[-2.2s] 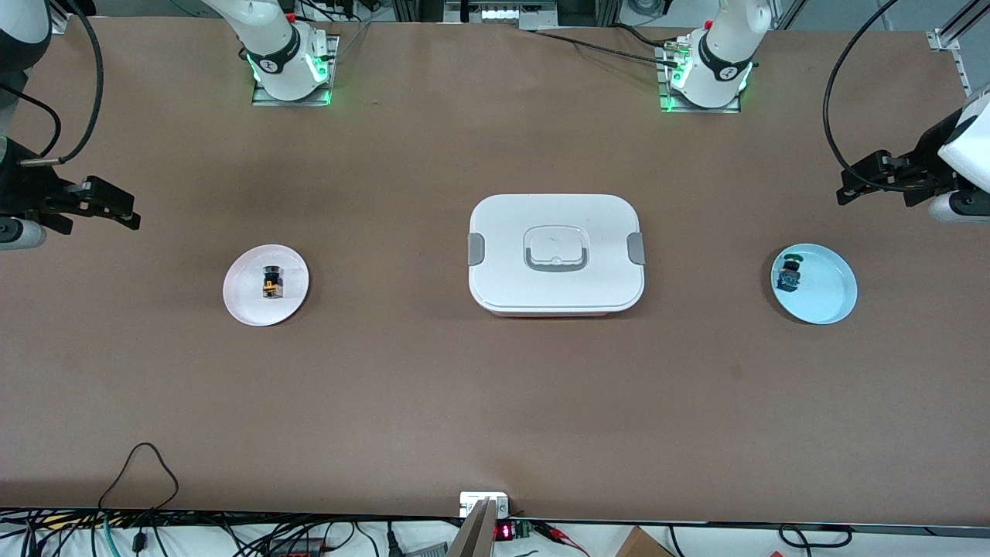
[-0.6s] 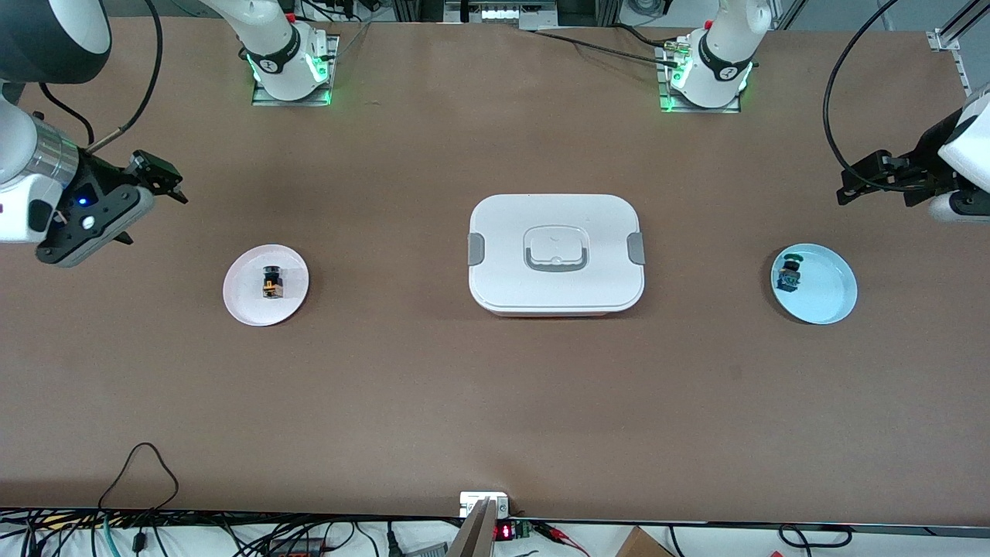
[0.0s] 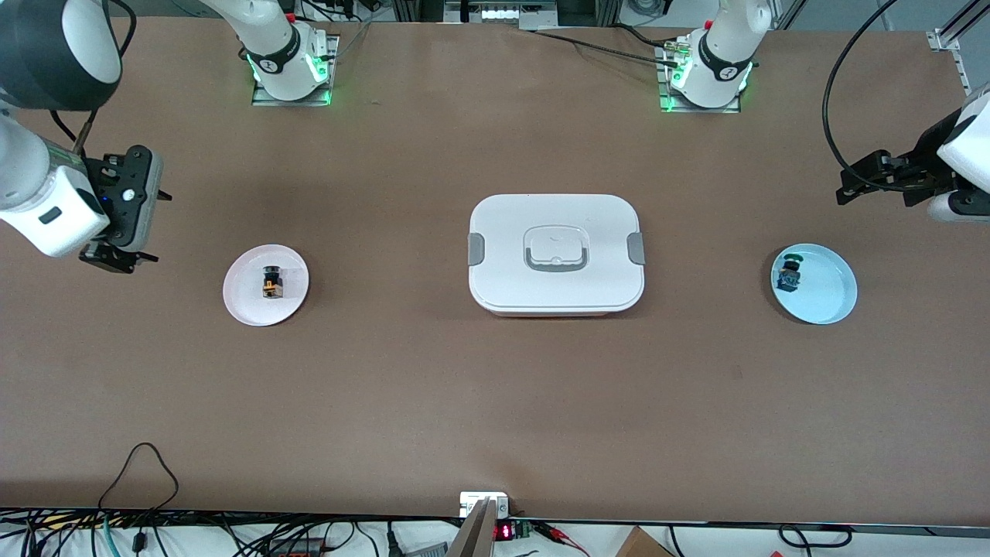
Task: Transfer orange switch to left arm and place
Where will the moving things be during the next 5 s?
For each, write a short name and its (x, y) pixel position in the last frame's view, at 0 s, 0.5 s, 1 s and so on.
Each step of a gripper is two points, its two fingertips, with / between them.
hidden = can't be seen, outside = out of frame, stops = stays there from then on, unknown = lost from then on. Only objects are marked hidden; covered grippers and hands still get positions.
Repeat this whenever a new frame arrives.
orange switch: (272, 282) (272, 282) (272, 282) (272, 282) (272, 282) (271, 280) (261, 273) (251, 265) (216, 238) (190, 213) (214, 206)
robot's right gripper: (152, 257)/(164, 202) (180, 274)/(179, 221) (224, 299)/(221, 254) (255, 299)/(254, 260) (271, 303)/(269, 266) (271, 304)/(269, 267) (272, 303)/(271, 276) (262, 296)/(260, 267) (214, 250)/(212, 215) (184, 229)/(183, 190) (211, 220)/(210, 181)

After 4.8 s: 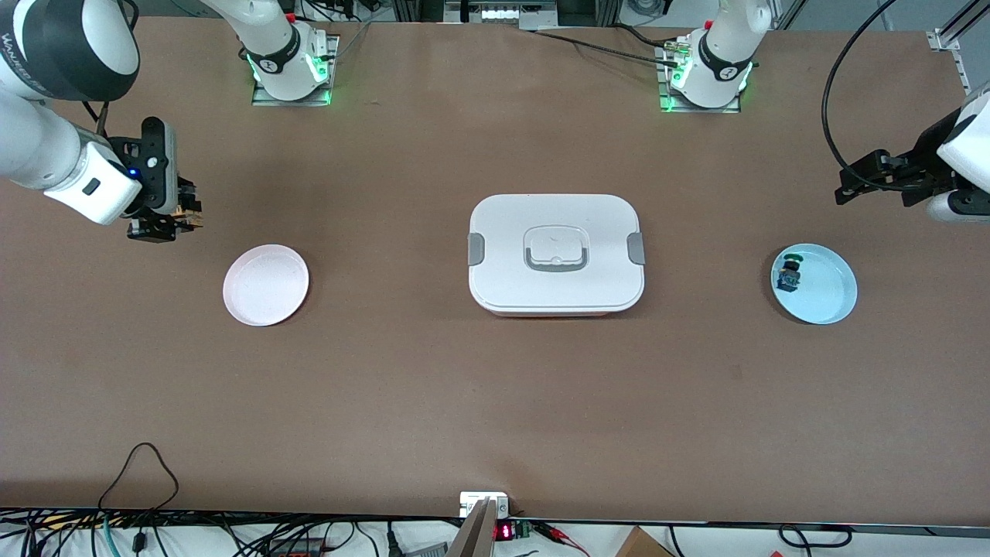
orange switch: (192, 209) (238, 204) (273, 195) (296, 187) (356, 190) (481, 203) (532, 199) (577, 197) stops
robot's left gripper: (839, 199)/(901, 201) (824, 195)/(883, 199) (762, 177)/(808, 188) (738, 180)/(766, 194) (711, 179)/(724, 199) (689, 194)/(690, 217) (664, 208)/(655, 230) (634, 214)/(621, 232) (612, 209)/(600, 221) (598, 206)/(590, 215) (585, 198)/(579, 208)
robot's right gripper: (187, 228)/(187, 189) (243, 222)/(238, 184) (277, 222)/(271, 183) (304, 206)/(298, 168) (354, 209)/(350, 169) (485, 225)/(487, 182) (580, 213)/(584, 170) stops

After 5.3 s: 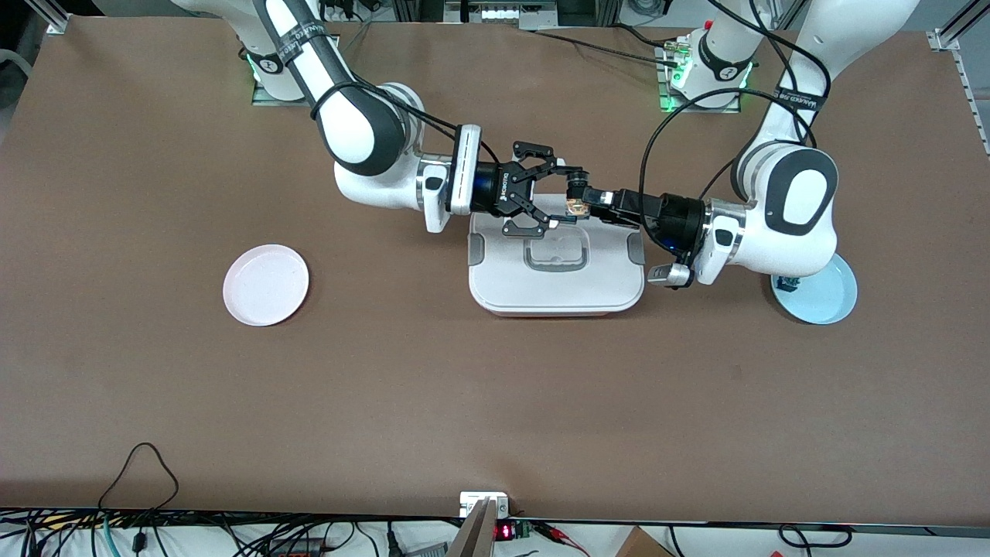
orange switch: (577, 197) (577, 197) (577, 199) (577, 201) (575, 201) (578, 201) (603, 199) (642, 202) (691, 210) (754, 222) (817, 235)
robot's left gripper: (583, 195)/(576, 205) (581, 193)/(575, 205) (573, 196)/(570, 204) (573, 196)/(570, 204) (570, 198)/(568, 205) (571, 194)/(568, 200) (597, 192)/(598, 201) (633, 197)/(637, 206) (685, 204)/(692, 215) (756, 212)/(764, 227) (828, 220)/(835, 238)
robot's right gripper: (578, 218)/(583, 175) (578, 218)/(583, 175) (576, 222)/(582, 179) (576, 222)/(581, 180) (523, 256)/(530, 195) (365, 243)/(355, 183) (283, 219)/(266, 162) (241, 221)/(224, 165) (170, 212)/(181, 160) (128, 183)/(175, 146) (70, 225)/(128, 187)

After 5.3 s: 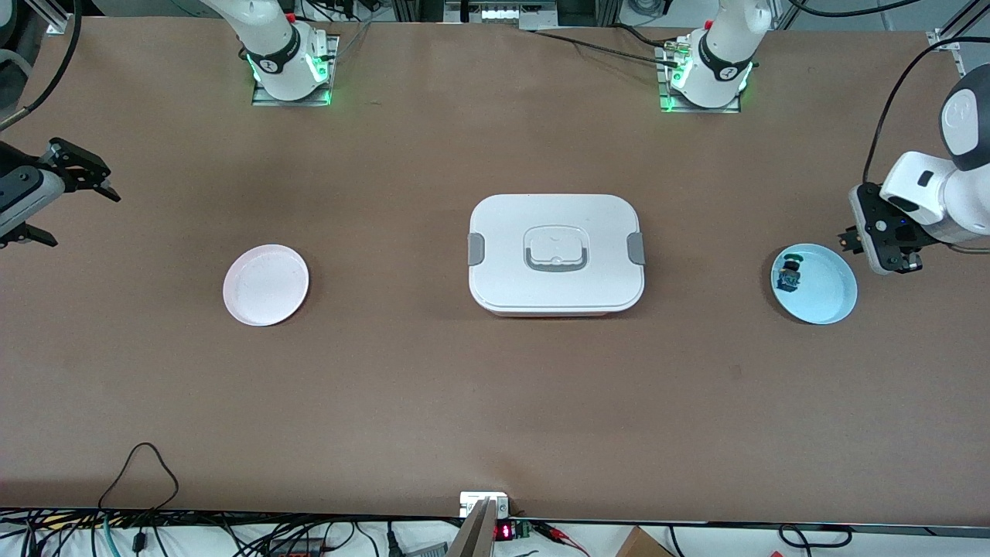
orange switch: (851, 241) (857, 249) (864, 256) (868, 262) (862, 267) (855, 271) (847, 273) (839, 275) (832, 277) stops
robot's left gripper: (851, 232)/(857, 250) (876, 243)/(880, 260) (864, 249)/(867, 266) (874, 255)/(877, 271) (861, 259)/(863, 274) (857, 264)/(858, 280) (849, 269)/(851, 284) (840, 269)/(841, 283) (836, 269)/(837, 284) (845, 258)/(849, 296) (850, 253)/(856, 294)
robot's right gripper: (56, 238)/(114, 198) (67, 202)/(134, 186) (79, 186)/(142, 179) (108, 205)/(166, 198) (127, 211)/(182, 206) (120, 210)/(179, 204) (123, 213)/(183, 206) (116, 209)/(177, 203) (109, 211)/(171, 206) (107, 214)/(169, 209) (104, 218)/(166, 214)

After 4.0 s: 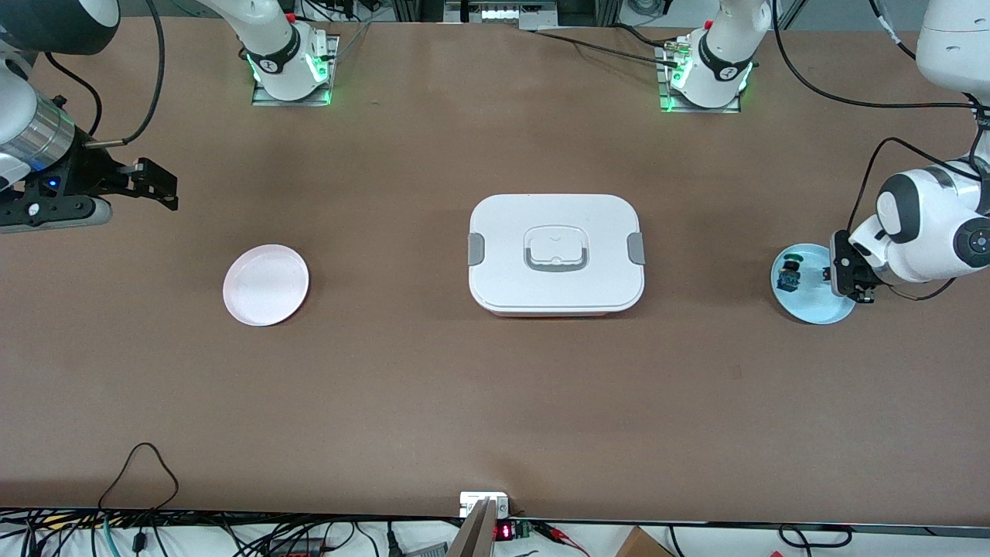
robot's left gripper: (836, 269)/(837, 283) (844, 259)/(849, 296) (849, 254)/(854, 295) (869, 255)/(876, 299) (891, 261)/(909, 311) (889, 260)/(931, 308) (840, 230)/(889, 268) (803, 217)/(860, 237) (817, 224)/(878, 236) (825, 238)/(888, 243) (827, 224)/(890, 228)
robot's right gripper: (110, 210)/(172, 205) (107, 213)/(169, 209) (104, 218)/(166, 214) (102, 220)/(165, 217) (102, 227)/(165, 223) (96, 226)/(158, 223) stops

